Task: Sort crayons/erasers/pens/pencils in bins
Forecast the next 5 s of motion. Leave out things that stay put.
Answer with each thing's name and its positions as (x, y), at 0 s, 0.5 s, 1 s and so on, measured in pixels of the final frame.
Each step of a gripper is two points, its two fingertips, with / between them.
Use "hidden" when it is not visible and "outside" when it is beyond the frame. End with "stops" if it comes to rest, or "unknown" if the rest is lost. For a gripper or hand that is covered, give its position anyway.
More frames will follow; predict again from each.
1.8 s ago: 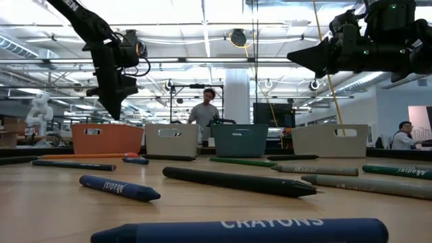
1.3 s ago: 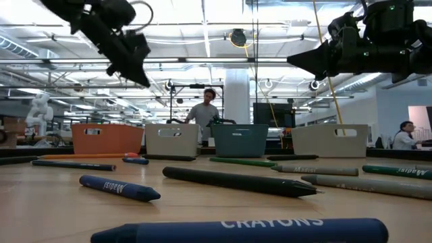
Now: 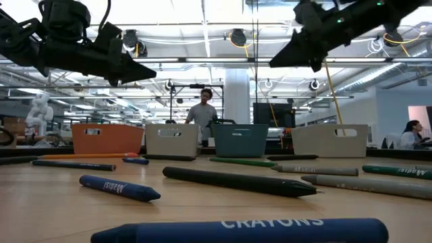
green pencil: (243, 162) (243, 162) (243, 162) (243, 162) (246, 161) (250, 161) (267, 147) (288, 99) hidden hidden hidden
robot's left gripper: (157, 75)/(157, 74) (157, 75)/(157, 74) (156, 78)/(156, 78) (156, 80)/(156, 79) (155, 82)/(156, 82) stops
robot's right gripper: (268, 67)/(268, 67) (259, 104)/(259, 104) (237, 101)/(237, 101) (246, 147)/(249, 147) (241, 163)/(251, 162) (274, 181)/(277, 180) (274, 156)/(276, 156) (284, 92)/(285, 93) (312, 107)/(313, 107) (322, 130)/(324, 131) (328, 140)/(330, 140)

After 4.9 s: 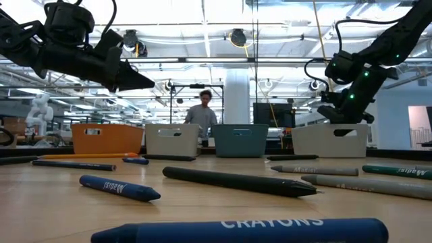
robot's left gripper: (155, 85)/(155, 84) (156, 78)/(156, 78) (143, 61)/(143, 60) (128, 83)/(127, 82) (118, 95)/(117, 94) (117, 97)/(115, 96) (110, 119)/(108, 119) (110, 120)/(109, 120) (111, 119)/(110, 118) stops
robot's right gripper: (329, 140)/(330, 140) (324, 132)/(330, 132) (305, 100)/(305, 100) (300, 73)/(300, 73) (294, 72)/(294, 72) (289, 61)/(289, 61) (288, 65)/(288, 65) (308, 60)/(308, 60) (314, 69)/(314, 69) (312, 59)/(312, 59) (316, 70)/(316, 70)

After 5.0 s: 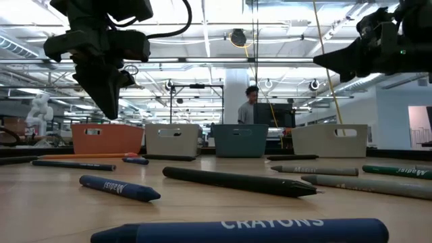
black pen: (15, 161) (15, 161) (15, 161) (15, 161) (15, 161) (15, 161) (15, 161) (15, 161) (16, 160) (19, 154) (99, 101)
robot's left gripper: (114, 119)/(113, 118) (114, 119)/(113, 119) (104, 118)/(102, 117) (88, 130)/(76, 128) (79, 166)/(63, 168) (68, 174)/(58, 176) (22, 135)/(10, 138) outside/(4, 151) outside/(4, 168) (10, 162)/(11, 163) (105, 100)/(106, 100)
robot's right gripper: (316, 70)/(316, 70) (314, 63)/(314, 63) (305, 55)/(305, 55) (296, 49)/(296, 49) (296, 49)/(296, 49) (296, 50)/(296, 50) (296, 53)/(296, 53) stops

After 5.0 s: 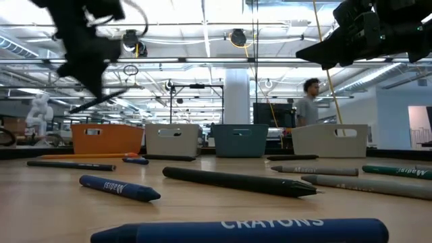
black pen: (99, 101) (164, 89) (151, 113) (146, 145) (154, 159) (154, 159) (154, 159) (153, 159) (146, 159) (149, 158) (157, 157)
blue crayon: (136, 161) (136, 161) (136, 161) (136, 161) (136, 161) (136, 161) (136, 161) (134, 161) (128, 161) (123, 162) (118, 162)
robot's left gripper: (105, 100)/(106, 100) (172, 81)/(172, 81) (179, 127)/(179, 127) (180, 136)/(180, 136) (185, 104)/(185, 104) (164, 113)/(161, 112) (168, 149)/(163, 151) (165, 164)/(160, 166) (158, 166)/(157, 167) (166, 130)/(166, 130) (167, 108)/(167, 108)

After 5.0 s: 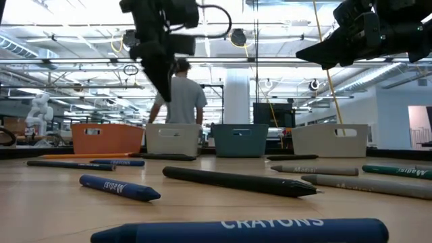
black pen: (169, 158) (169, 158) (165, 157) (162, 157) (161, 157) stops
robot's left gripper: (168, 104)/(168, 104) (169, 146)/(165, 146) (165, 160)/(158, 161) (161, 160)/(155, 161) (163, 158)/(157, 160) (158, 162)/(157, 162) (159, 150)/(158, 150) (161, 141)/(160, 141) (148, 157)/(145, 158) (133, 164)/(131, 165) (134, 156)/(133, 157)

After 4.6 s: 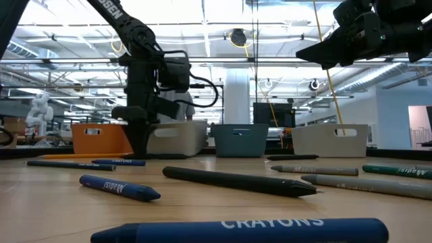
black pen: (153, 157) (151, 154) (159, 122) (173, 105) (186, 109) hidden hidden hidden hidden hidden hidden
robot's left gripper: (133, 163)/(132, 163) (136, 154)/(134, 154) (138, 133)/(136, 133) (176, 97)/(177, 96) (178, 128)/(180, 127) (167, 134)/(169, 133) (160, 133)/(162, 132) (162, 134)/(164, 133) (163, 133)/(165, 133) (162, 133)/(167, 132) (171, 89)/(171, 89)

